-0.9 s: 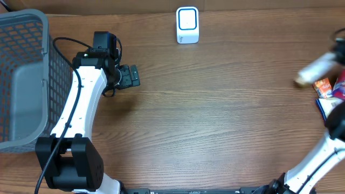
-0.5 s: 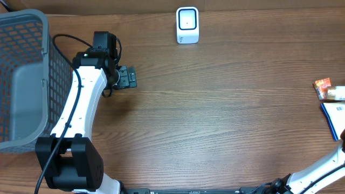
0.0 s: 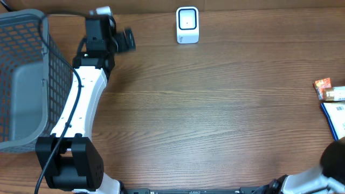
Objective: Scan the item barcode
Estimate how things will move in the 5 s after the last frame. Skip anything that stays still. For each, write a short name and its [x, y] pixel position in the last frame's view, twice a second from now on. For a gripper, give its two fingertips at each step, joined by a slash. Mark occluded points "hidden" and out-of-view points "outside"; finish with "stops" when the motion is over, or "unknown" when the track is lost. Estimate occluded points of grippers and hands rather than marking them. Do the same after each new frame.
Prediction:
robot's left gripper: [101, 33]/[128, 28] outside/[101, 4] [42, 22]/[85, 31] [36, 44]/[82, 50] [32, 79]/[89, 83] [28, 135]/[93, 131] [41, 158]/[103, 152] [27, 160]/[91, 150] [23, 159]/[88, 150] [30, 151]/[91, 144] [73, 128]/[117, 134]
robot's right gripper: outside outside [315, 6]/outside [304, 87]/outside [297, 144]/outside [290, 148]/outside [282, 131]/[333, 121] [286, 102]/[315, 102] [272, 105]/[296, 110] stops

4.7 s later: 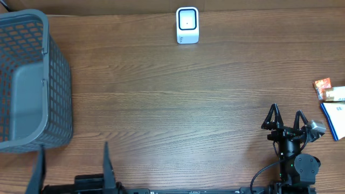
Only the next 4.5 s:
robot's left gripper: [46, 141]/[101, 140] [86, 109]/[124, 115] [98, 110]/[128, 111] [100, 113]/[128, 113] stops

